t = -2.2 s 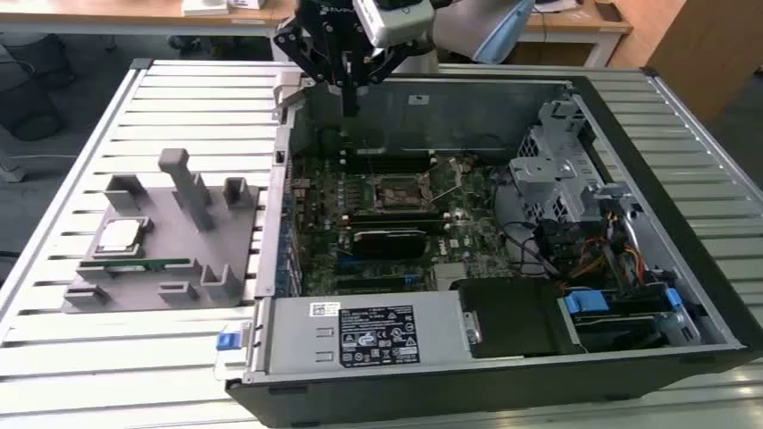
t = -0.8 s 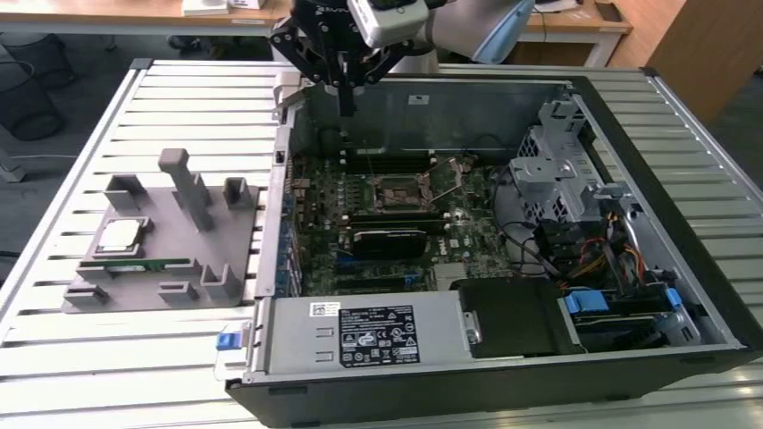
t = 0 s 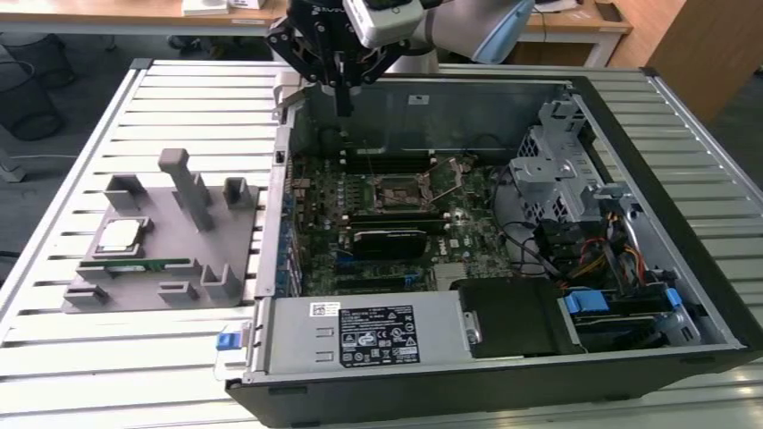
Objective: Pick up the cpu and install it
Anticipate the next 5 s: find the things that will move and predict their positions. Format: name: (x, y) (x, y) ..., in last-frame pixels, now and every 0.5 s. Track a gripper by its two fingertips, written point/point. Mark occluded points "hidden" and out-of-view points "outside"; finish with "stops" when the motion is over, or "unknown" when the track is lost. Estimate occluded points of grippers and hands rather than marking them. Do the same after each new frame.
gripper: (345, 119)/(345, 119) (343, 119)/(343, 119) (340, 119)/(340, 119) (337, 119)/(337, 119) (335, 119)/(334, 119) (332, 119)/(332, 119) (329, 119)/(328, 119) (326, 119)/(325, 119) (322, 119)/(322, 119) stops

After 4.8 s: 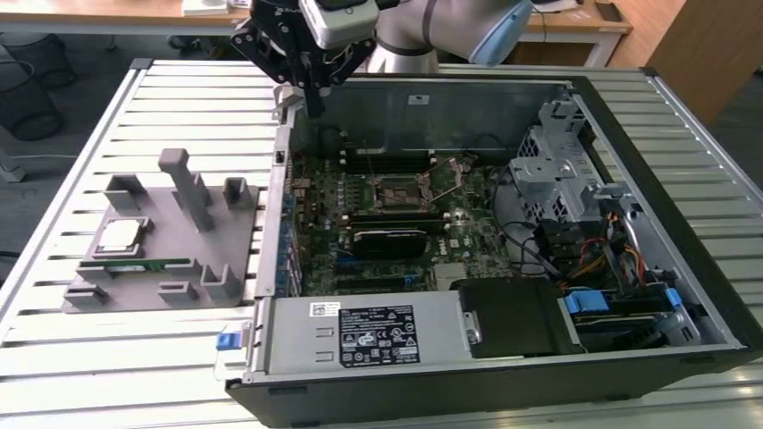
gripper: (318, 120)/(317, 120) (315, 120)/(314, 120) (312, 120)/(311, 120) (309, 120)/(308, 120) (306, 120)/(305, 120) (303, 120)/(302, 120) (300, 121)/(299, 121) (297, 121)/(296, 121) (294, 121)/(294, 121) (291, 121)/(291, 121) (288, 121)/(287, 121)

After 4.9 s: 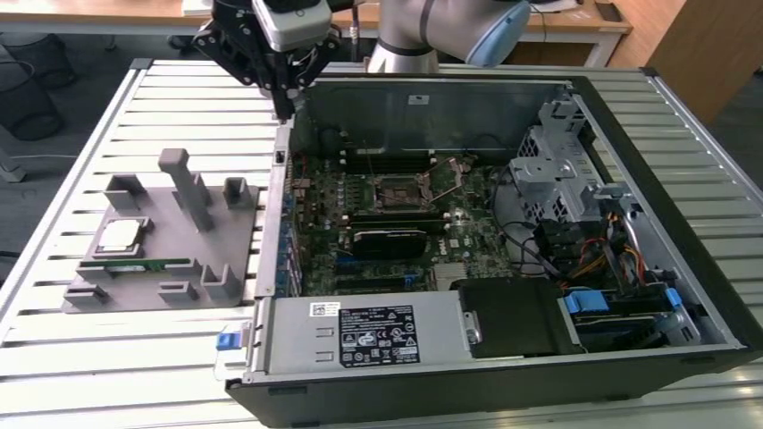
gripper: (289, 121)/(288, 121) (285, 121)/(285, 121) (282, 122)/(282, 122) (279, 122)/(279, 122) (276, 122)/(276, 122) (273, 122)/(273, 122) (270, 122)/(270, 122) (267, 122)/(267, 122) (264, 122)/(263, 122) (259, 123)/(259, 123) (256, 123)/(255, 123)

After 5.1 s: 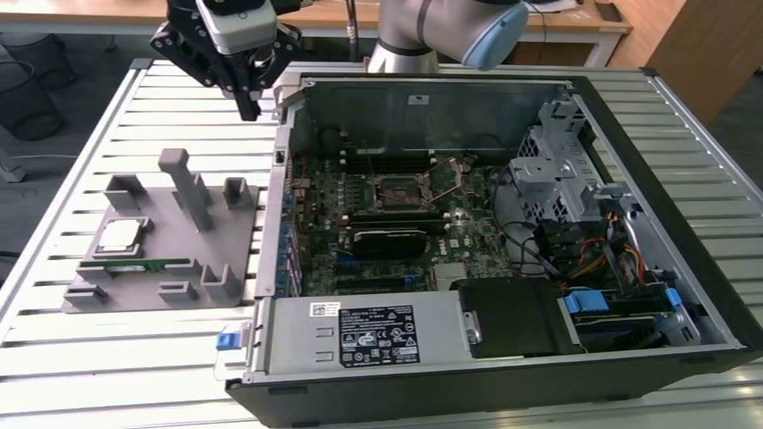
gripper: (255, 123)/(254, 123) (251, 123)/(251, 123) (247, 123)/(247, 123) (243, 124)/(242, 124) (239, 124)/(238, 124) (232, 124)/(232, 124) (225, 125)/(224, 125) (217, 125)/(217, 125) (210, 125)/(210, 125) (204, 126)/(204, 126) (198, 126)/(198, 126)

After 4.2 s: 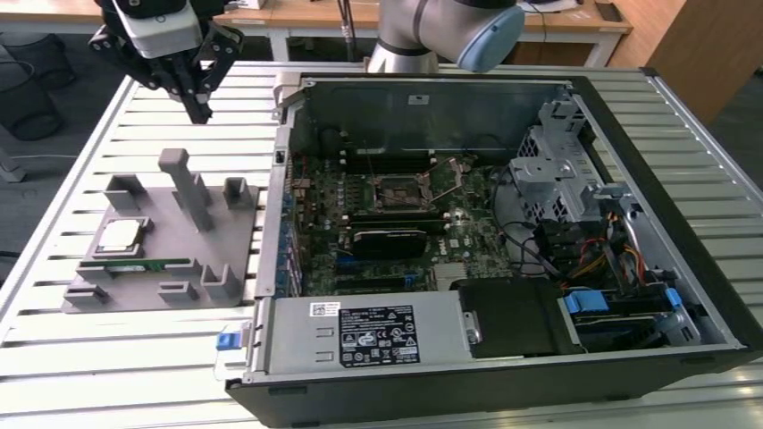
gripper: (208, 125)/(207, 125) (202, 126)/(202, 126) (196, 126)/(196, 126) (191, 127)/(190, 127) (185, 127)/(184, 127) (179, 128)/(178, 128) (173, 128)/(172, 128) (166, 128)/(166, 128) (160, 129)/(159, 129) (154, 129)/(153, 129) (148, 130)/(147, 130)

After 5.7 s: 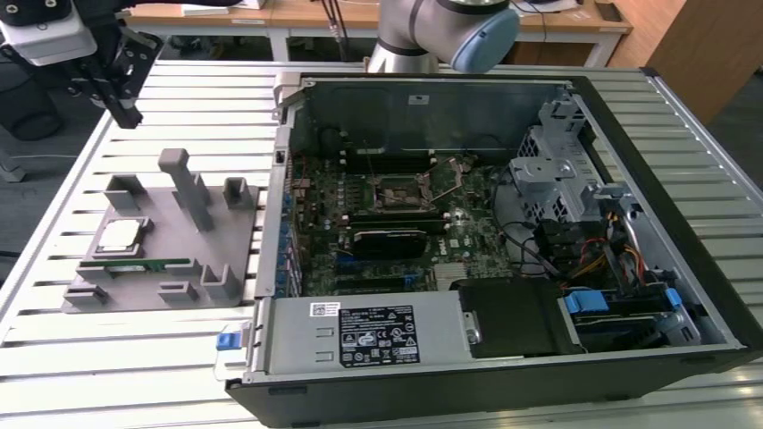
gripper: (139, 130)/(138, 130) (132, 131)/(131, 131) (125, 131)/(125, 131) (115, 132)/(115, 132) (107, 133)/(106, 133) (95, 134)/(94, 134) (85, 136)/(84, 136) (75, 137)/(74, 137) (64, 138)/(64, 138) (55, 139)/(54, 139) (45, 140)/(45, 140)

